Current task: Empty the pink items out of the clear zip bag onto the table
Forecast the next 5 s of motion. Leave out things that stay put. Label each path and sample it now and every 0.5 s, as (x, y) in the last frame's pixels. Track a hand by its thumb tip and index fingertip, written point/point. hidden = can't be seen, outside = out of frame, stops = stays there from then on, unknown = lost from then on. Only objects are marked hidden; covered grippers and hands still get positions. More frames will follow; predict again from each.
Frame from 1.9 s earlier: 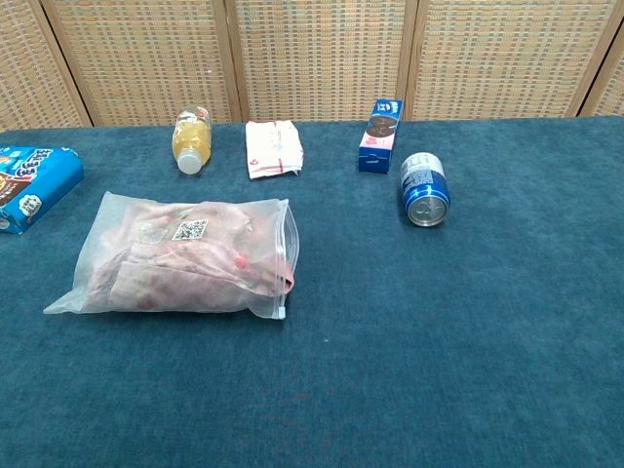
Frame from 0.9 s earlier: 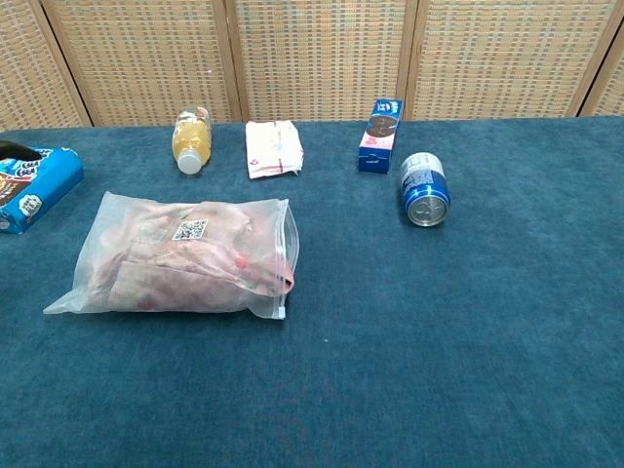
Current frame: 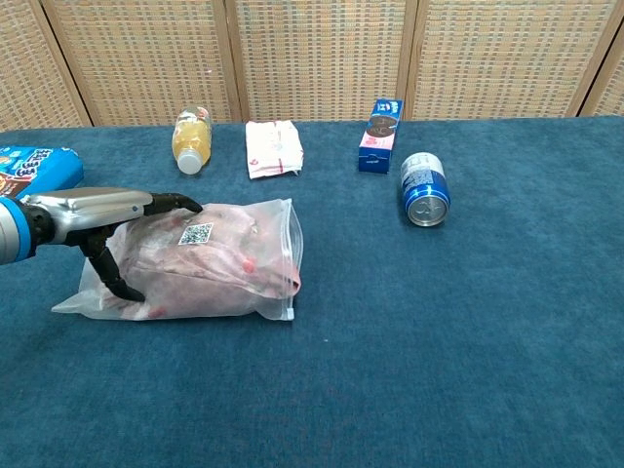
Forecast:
clear zip bag: (190, 262) (205, 261) (215, 223) (269, 147) (371, 111) (444, 89) (451, 90) (447, 95) (467, 97) (476, 96) (481, 94)
pink floral garment: (196, 261) (207, 261) (216, 223) (271, 147) (373, 111) (446, 89) (452, 90) (448, 95) (467, 97) (472, 97) (475, 96)
left robot hand: (144, 298)/(202, 210) (173, 290)/(208, 227) (190, 241)/(208, 180) (236, 166)/(256, 95) (328, 129)/(357, 53) (392, 116)/(408, 30) (399, 121)/(404, 35) (395, 126)/(393, 43) (415, 125)/(414, 42) (422, 127)/(424, 44) (426, 127)/(428, 44)
right robot hand: outside outside outside outside outside outside outside (622, 63)/(609, 10) (606, 60)/(599, 14) (597, 69)/(588, 23) (583, 64)/(578, 30)

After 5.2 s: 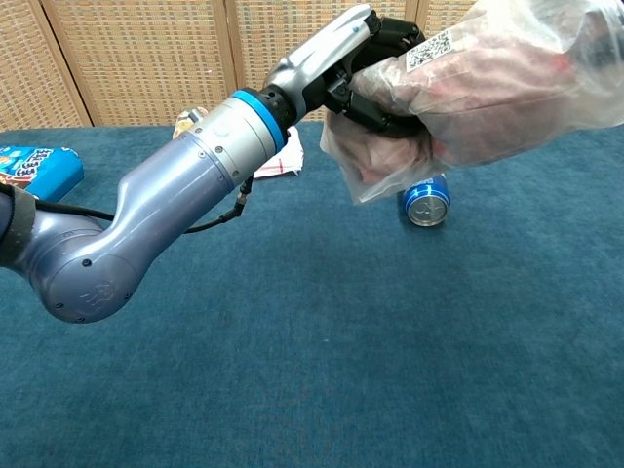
clear zip bag: (481, 92) (476, 96) (458, 84) (453, 99) (493, 188) (492, 174) (497, 142) (441, 134) (420, 156) (403, 136) (401, 152)
pink floral garment: (474, 94) (471, 97) (458, 83) (452, 100) (492, 177) (493, 163) (494, 140) (438, 134) (418, 156) (400, 141) (398, 155)
left robot hand: (425, 126)/(426, 43) (413, 134)/(420, 51) (384, 118)/(415, 41) (341, 131)/(371, 19) (286, 144)/(319, 35) (242, 193)/(285, 105) (253, 219)/(302, 133) (275, 241)/(325, 153) (306, 255)/(357, 166) (328, 266)/(377, 176) (332, 266)/(380, 177)
right robot hand: (575, 54)/(575, 31) (587, 56)/(575, 35) (560, 29)/(556, 9) (549, 34)/(544, 11) (550, 26)/(547, 11) (559, 1)/(556, 0) outside outside outside outside outside

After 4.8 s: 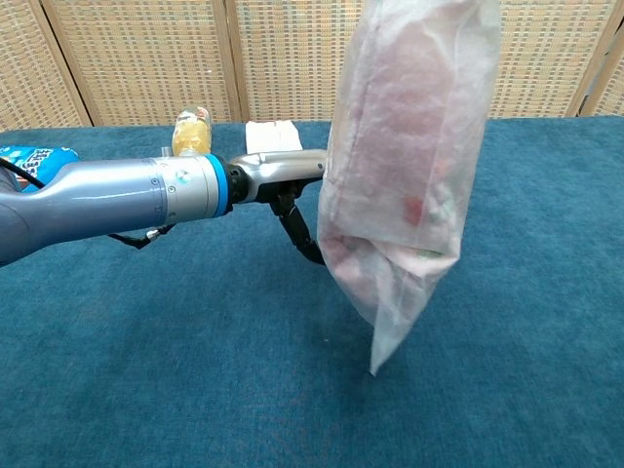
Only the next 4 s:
clear zip bag: (405, 151) (397, 154) (409, 154) (395, 146) (390, 143) (381, 127) (227, 174) (105, 207) (60, 213)
pink floral garment: (401, 154) (393, 156) (408, 154) (392, 150) (387, 148) (377, 129) (370, 155) (389, 184) (424, 204)
left robot hand: (334, 264)/(381, 175) (329, 268)/(378, 179) (340, 265)/(382, 185) (337, 257)/(371, 205) (331, 255)/(359, 211) (273, 200)/(299, 161) (116, 170)/(134, 147) (22, 152)/(35, 139) outside
right robot hand: outside outside outside outside outside outside outside (524, 132)/(526, 117) (547, 141)/(551, 126)

